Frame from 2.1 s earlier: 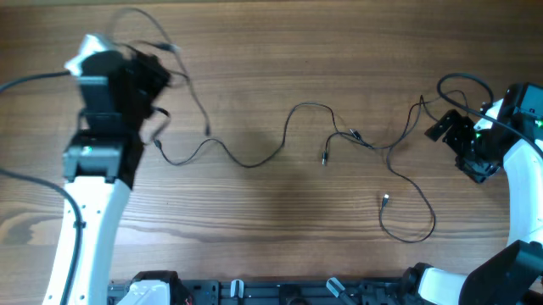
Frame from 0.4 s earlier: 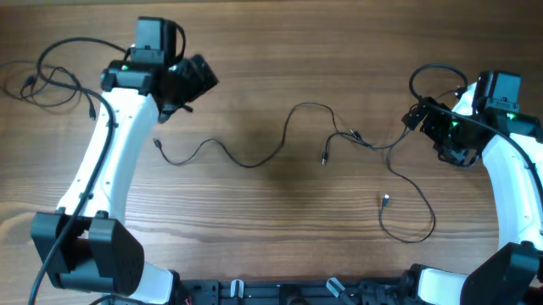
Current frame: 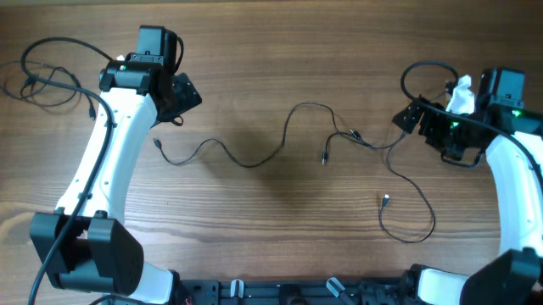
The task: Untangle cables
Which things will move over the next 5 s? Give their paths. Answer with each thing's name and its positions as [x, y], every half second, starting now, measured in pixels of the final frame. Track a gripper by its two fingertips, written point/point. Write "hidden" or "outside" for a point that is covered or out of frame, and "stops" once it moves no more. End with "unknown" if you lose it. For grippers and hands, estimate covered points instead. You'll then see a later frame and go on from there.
thin black USB cable: [280, 138] [280, 138] [280, 138] [277, 138] [275, 138] [268, 131] [321, 109] [329, 108] [329, 103] [329, 103] [301, 89]
robot's left gripper: [145, 122]/[185, 101] [150, 123]/[189, 101] [150, 123]/[189, 101] [150, 123]/[189, 102] [153, 126]/[192, 105] [157, 125]/[194, 100] [159, 123]/[194, 97] [159, 121]/[194, 95] [222, 89]/[259, 70] [307, 95]/[337, 117] [310, 122]/[310, 122]
robot's right gripper: [395, 119]/[426, 137] [339, 134]/[367, 125] [343, 128]/[376, 117] [337, 149]/[354, 144] [325, 124]/[326, 124] [308, 115]/[309, 115] [399, 58]/[400, 58] [313, 87]/[330, 79] [370, 71]/[411, 80] [413, 96]/[455, 114] [413, 96]/[455, 114]

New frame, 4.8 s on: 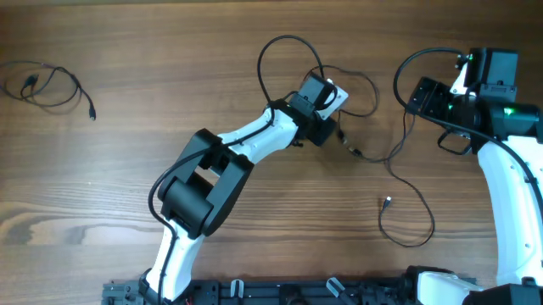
thin black USB cable: [331, 106] [256, 64] [131, 26] [122, 42] [130, 61] stops
long black USB cable: [409, 166] [409, 166] [409, 166] [409, 166] [409, 166] [409, 166] [409, 166] [404, 164] [310, 134] [196, 110] [89, 144]
robot's left gripper: [322, 122]/[328, 126] [251, 65]/[251, 65] [115, 12]/[115, 12] [142, 74]/[167, 65] [143, 37]/[185, 29] [270, 92]/[307, 100] [358, 108]/[389, 128] [388, 150]/[391, 153] [323, 93]/[323, 93] [193, 56]/[193, 56] [2, 106]/[2, 106]
robot's right gripper: [413, 96]/[455, 114] [413, 96]/[455, 114] [413, 96]/[455, 114] [413, 97]/[455, 114] [413, 96]/[455, 114] [414, 90]/[456, 107] [441, 100]/[477, 130] [426, 131]/[461, 162] [428, 124]/[463, 155] stops

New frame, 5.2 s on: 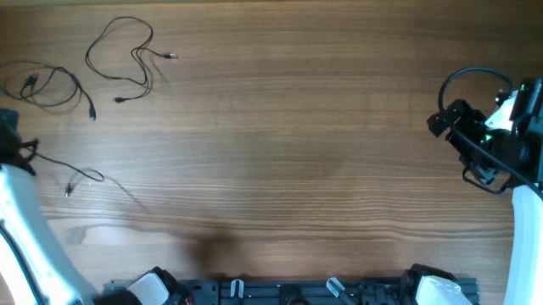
long black USB cable: [47, 163] [61, 175] [67, 169] [63, 187] stops
robot's left gripper: outside [11, 183]/[11, 183] [38, 180]/[40, 140] [94, 86]/[121, 54] [136, 99]/[180, 91] [128, 153]/[175, 144] [105, 232]/[167, 242] [116, 274]/[177, 284] [101, 195]/[159, 195] [136, 162]/[178, 158] [143, 164]/[183, 159]

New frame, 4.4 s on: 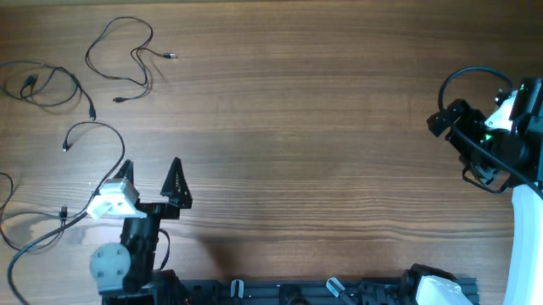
robot's left gripper: [130, 160]/[174, 157] [143, 164]/[183, 159] [150, 163]/[189, 160] [147, 163]/[187, 160] [139, 163]/[184, 161] stops
robot's right gripper: [430, 120]/[462, 153] [430, 120]/[462, 153] [430, 120]/[462, 153] [436, 122]/[469, 155] [441, 126]/[476, 159] [449, 143]/[486, 172] [457, 216]/[501, 233] [476, 276]/[525, 288] [465, 150]/[512, 163] [431, 146]/[467, 153] [420, 151]/[456, 160]

